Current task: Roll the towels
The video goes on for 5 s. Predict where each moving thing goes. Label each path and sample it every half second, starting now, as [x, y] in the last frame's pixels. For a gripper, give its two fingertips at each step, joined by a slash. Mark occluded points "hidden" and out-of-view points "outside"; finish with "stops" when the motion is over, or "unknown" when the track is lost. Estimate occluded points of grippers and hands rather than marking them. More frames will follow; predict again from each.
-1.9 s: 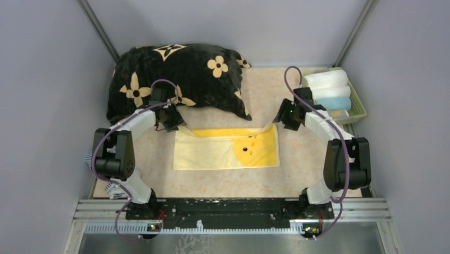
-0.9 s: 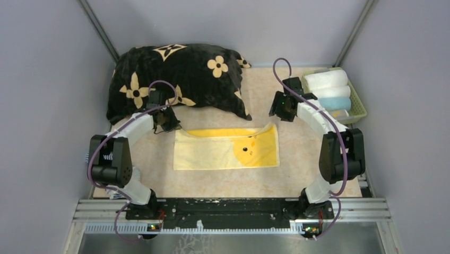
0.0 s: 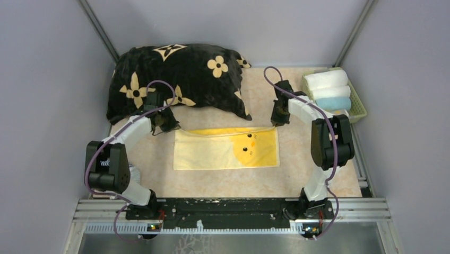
yellow duck-print towel: [226, 148] [230, 140] [230, 145] stops
robot's left gripper: [179, 127]/[179, 127] [177, 117]/[177, 117] [175, 129]/[175, 129] [177, 154]/[177, 154] [179, 163]/[179, 163] [180, 159]/[180, 159] [180, 162]/[180, 162] [174, 162]/[181, 156] [175, 143]/[180, 139] [182, 143]/[183, 142] [178, 142]/[183, 139]
robot's right gripper: [275, 125]/[275, 126] [280, 114]/[281, 114] [281, 124]/[281, 124] [283, 149]/[283, 149] [281, 151]/[282, 151] [281, 144]/[281, 144] [282, 145]/[282, 146] [279, 142]/[288, 145] [269, 128]/[275, 131] stops

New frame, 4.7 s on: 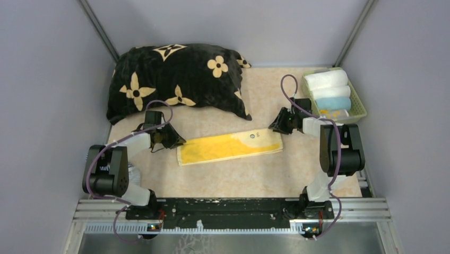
yellow duck-print towel: [230, 147] [229, 147] [229, 148] [229, 148] [229, 148] [229, 148] [237, 147] [249, 145] [240, 145] [232, 145] [230, 145]
robot's left gripper: [182, 143]/[184, 141] [178, 142]/[182, 139] [178, 146]/[181, 144] [168, 142]/[176, 137] [165, 144]/[174, 139] [165, 145]/[174, 140] [166, 145]/[176, 140] [181, 150]/[190, 145] [197, 153]/[203, 149] [203, 151]/[205, 150] [204, 151]/[205, 150]
robot's right gripper: [270, 128]/[274, 130] [269, 129]/[273, 132] [270, 135]/[274, 138] [276, 133]/[283, 135] [274, 142]/[282, 143] [276, 143]/[282, 143] [280, 143]/[280, 143] [299, 131]/[300, 131] [258, 136]/[258, 136] [229, 138]/[229, 138] [215, 142]/[216, 142]

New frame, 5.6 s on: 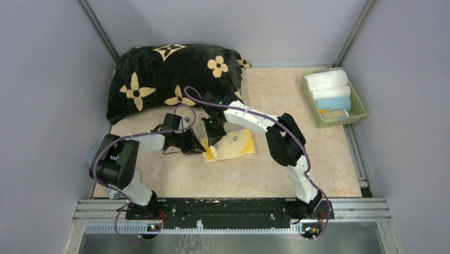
robot's left gripper: [204, 151]/[205, 151] [204, 152]/[206, 150] [192, 154]/[199, 151] [203, 141]/[211, 139] [211, 147]/[214, 146] [204, 153]/[208, 150] [208, 140]/[211, 138] [203, 147]/[206, 145] [196, 136]/[203, 132] [198, 153]/[207, 150] [196, 143]/[201, 141]
robot's right gripper: [210, 146]/[211, 146] [208, 147]/[210, 147] [211, 139]/[220, 138] [238, 141]/[245, 143] [240, 144]/[246, 146] [249, 145]/[253, 149] [239, 123]/[242, 126] [245, 130]/[247, 133] [247, 131]/[251, 133] [240, 127]/[248, 127] [234, 155]/[241, 153]

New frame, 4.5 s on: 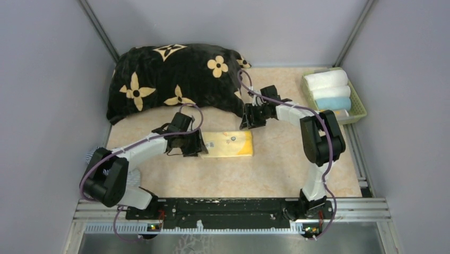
yellow duck-print towel: [225, 145] [221, 149] [217, 149] [214, 149] stops
robot's left gripper: [198, 154]/[207, 151] [196, 141]/[201, 139] [188, 140]/[199, 136] [196, 147]/[203, 144] [204, 132]/[209, 131] [199, 127]/[207, 126] [184, 152]/[193, 148] [183, 168]/[191, 162] [183, 171]/[191, 164] [185, 171]/[193, 162] [191, 171]/[196, 162]
robot's right gripper: [240, 128]/[248, 128] [233, 157]/[240, 155] [231, 159]/[240, 157] [215, 143]/[221, 142] [218, 143]/[223, 144] [216, 147]/[224, 145] [219, 174]/[224, 166] [222, 174]/[225, 166] [220, 174]/[223, 166] [217, 169]/[218, 169] [212, 172]/[213, 171]

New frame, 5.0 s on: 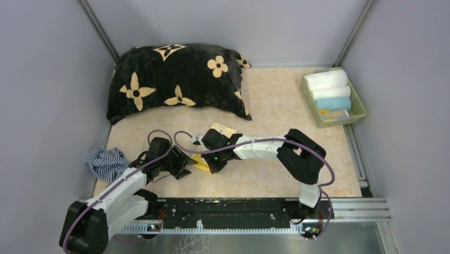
robot's left gripper: [191, 171]/[197, 162] [194, 166]/[198, 162] [190, 161]/[192, 160] [184, 158]/[192, 152] [178, 163]/[188, 157] [188, 166]/[196, 161] [191, 161]/[198, 156] [193, 159]/[198, 154] stops
robot's right gripper: [212, 172]/[213, 171] [211, 172]/[211, 172] [209, 171]/[210, 171] [209, 169]/[209, 169] [212, 166]/[213, 166] [213, 166]/[213, 166] [214, 167]/[214, 167] [214, 160]/[217, 159] [210, 162]/[215, 156] [211, 166]/[215, 160] [214, 163]/[216, 161]

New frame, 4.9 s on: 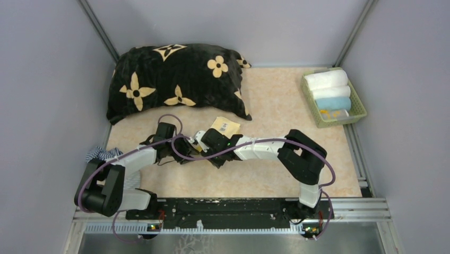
yellow duck-print towel: [217, 142] [217, 142] [219, 144] [220, 143] [221, 142] [220, 142] [220, 142] [220, 142] [218, 148] [218, 153] [218, 155]
robot's right gripper: [214, 164]/[216, 160] [210, 163]/[210, 163] [213, 166]/[213, 166] [215, 162]/[217, 162] [209, 164]/[213, 159] [213, 164]/[216, 158] [215, 165]/[219, 159] [216, 161]/[217, 159] [208, 168]/[208, 168] [210, 173]/[211, 173] [211, 172]/[212, 172]

